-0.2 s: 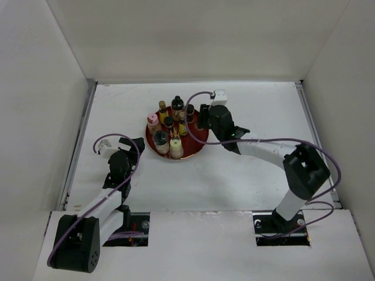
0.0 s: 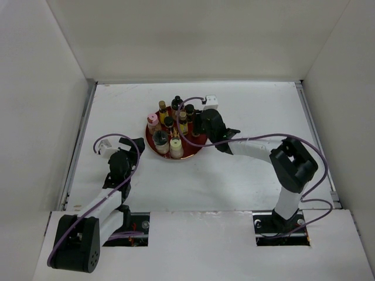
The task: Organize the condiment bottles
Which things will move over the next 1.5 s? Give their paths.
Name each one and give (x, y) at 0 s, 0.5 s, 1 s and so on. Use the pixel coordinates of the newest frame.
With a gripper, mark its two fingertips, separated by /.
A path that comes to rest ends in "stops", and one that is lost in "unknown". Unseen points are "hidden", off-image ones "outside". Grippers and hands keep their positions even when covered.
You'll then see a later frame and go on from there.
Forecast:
robot's right gripper: (194, 122)/(202, 121) (189, 123)/(201, 122) (202, 117)/(211, 116) (227, 121)/(242, 123)

